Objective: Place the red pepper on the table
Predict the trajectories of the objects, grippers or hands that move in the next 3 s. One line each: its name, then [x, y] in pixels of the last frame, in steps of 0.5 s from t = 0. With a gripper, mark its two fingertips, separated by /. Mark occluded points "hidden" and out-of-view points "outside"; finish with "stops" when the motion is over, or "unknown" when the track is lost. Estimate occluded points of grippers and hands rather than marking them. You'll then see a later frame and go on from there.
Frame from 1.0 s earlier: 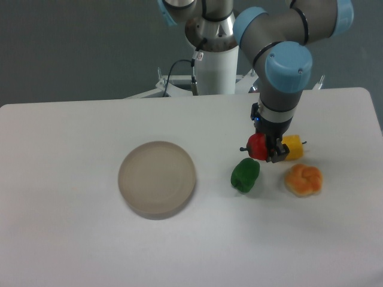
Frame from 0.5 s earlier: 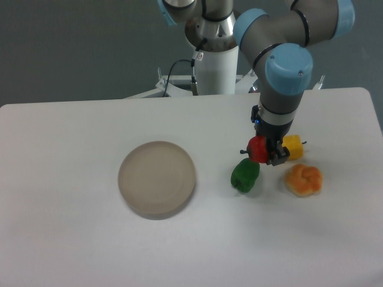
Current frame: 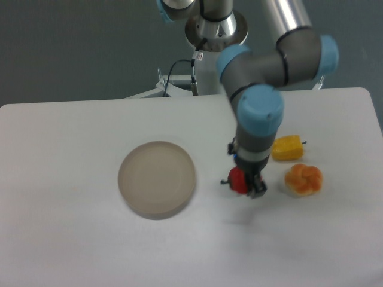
red pepper: [241, 181] [228, 215] [235, 221] [240, 214] stops
gripper: [248, 187]/[243, 175] [228, 219]/[224, 208] [239, 229]/[235, 217] [248, 222]/[239, 199] [247, 221]/[229, 194] [268, 195]/[248, 167] [291, 163]/[279, 132]

